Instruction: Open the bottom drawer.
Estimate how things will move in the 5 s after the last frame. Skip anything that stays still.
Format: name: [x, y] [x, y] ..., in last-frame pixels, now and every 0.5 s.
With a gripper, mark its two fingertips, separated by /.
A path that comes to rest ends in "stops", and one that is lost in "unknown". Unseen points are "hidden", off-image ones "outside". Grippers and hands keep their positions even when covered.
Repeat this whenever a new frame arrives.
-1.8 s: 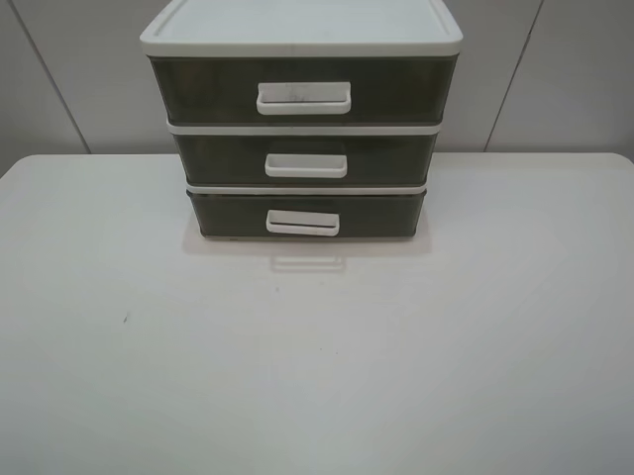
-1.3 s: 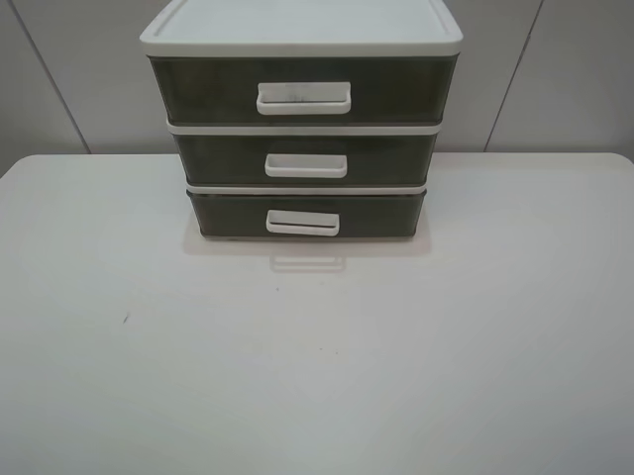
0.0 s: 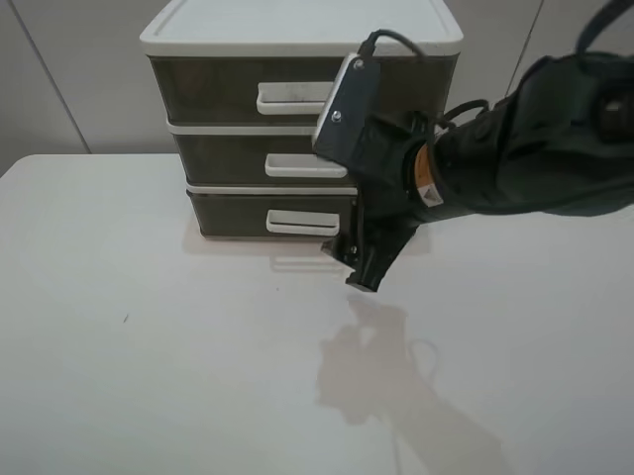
black robot gripper: [323, 247]/[344, 176] [301, 301]/[310, 219] [301, 286]/[305, 208] [305, 277]/[308, 203] [308, 275]/[310, 205] [309, 276]/[310, 208] [310, 277]/[310, 211] [311, 277]/[311, 212] [313, 274]/[317, 211] [315, 275]/[321, 212] [316, 278]/[320, 217]

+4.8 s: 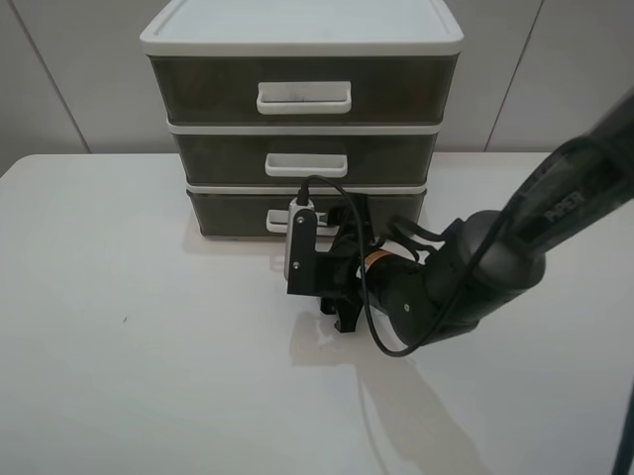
translucent brown drawer with white handle: [306, 210] [306, 210] [306, 210] [306, 210] [307, 218] [306, 228] [303, 238] [300, 246] [300, 248] stops
black robot gripper: [316, 279]/[321, 216] [315, 276]/[318, 218] [313, 260]/[315, 224] [312, 241]/[313, 227] [315, 249]/[316, 240] [315, 266]/[316, 257] [308, 286]/[309, 276] [301, 302]/[302, 291] [301, 312]/[303, 279] [305, 318]/[306, 240] [341, 323]/[352, 214]

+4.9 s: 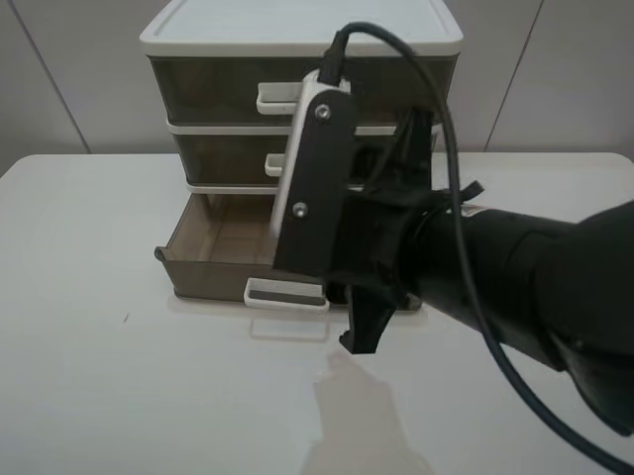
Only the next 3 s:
black robot gripper: [341, 339]/[355, 216] [341, 270]/[344, 210] [459, 196]/[487, 168] [594, 191]/[619, 163] outside outside outside

